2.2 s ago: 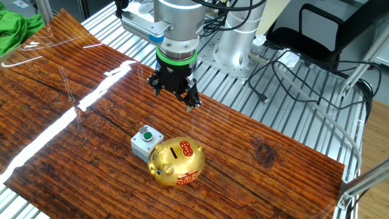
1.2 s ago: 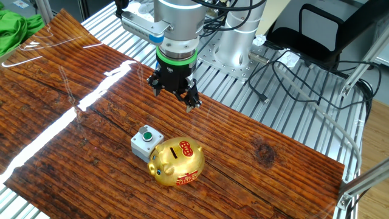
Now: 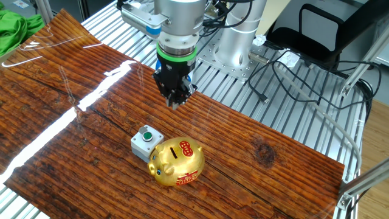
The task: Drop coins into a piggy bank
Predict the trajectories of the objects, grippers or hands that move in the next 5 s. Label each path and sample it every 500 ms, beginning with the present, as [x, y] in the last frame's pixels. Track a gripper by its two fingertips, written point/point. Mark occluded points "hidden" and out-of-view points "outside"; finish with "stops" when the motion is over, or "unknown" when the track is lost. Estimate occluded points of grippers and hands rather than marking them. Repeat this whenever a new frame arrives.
gripper: [175, 107]/[169, 104] [172, 104]/[172, 104] [168, 105]/[168, 105] [161, 105]/[161, 105] [152, 106]/[152, 106] [147, 108]/[147, 108] [144, 111]/[144, 111] [141, 114]/[141, 114] [139, 117]/[139, 117] stops

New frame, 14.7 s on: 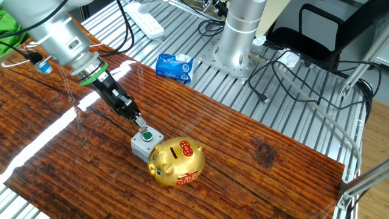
silver coin: [143, 130] [142, 130] [141, 128] [141, 129] [141, 129] [141, 129] [141, 129] [142, 130] [142, 128] [143, 125] [148, 122]
gripper: [145, 125]/[142, 124] [146, 125]/[143, 124] [146, 125]/[143, 124] [145, 125]/[144, 125] [145, 125]/[145, 124] [145, 124]/[145, 124] [145, 124]/[145, 124] [146, 125]/[146, 124] [146, 123]/[146, 123] [148, 119]/[148, 119] [151, 117]/[151, 117]

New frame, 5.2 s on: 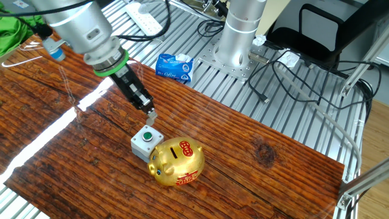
silver coin: [150, 121] [156, 119] [164, 116] [169, 115] [172, 115] [172, 116] [171, 117] [170, 119] stops
gripper: [154, 116]/[154, 116] [162, 114]/[162, 114] [169, 112]/[169, 112] [174, 111]/[174, 111] [178, 112]/[178, 112] [178, 114]/[178, 114] [176, 117]/[176, 117] [175, 120]/[175, 119] [173, 120]/[173, 120] stops

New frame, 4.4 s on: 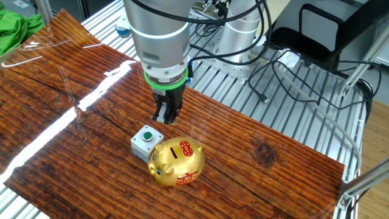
silver coin: [170, 121] [169, 121] [169, 121] [168, 121] [167, 121] [167, 121] [167, 121] [169, 122] [176, 124] [180, 127] [184, 131]
gripper: [172, 121]/[172, 121] [171, 121]/[172, 121] [171, 121]/[171, 121] [171, 121]/[172, 121] [172, 120]/[172, 120] [172, 121]/[172, 120] [172, 121]/[172, 121] [174, 122]/[174, 122] [181, 124]/[181, 123] [187, 128]/[187, 127] [188, 132]/[188, 132]

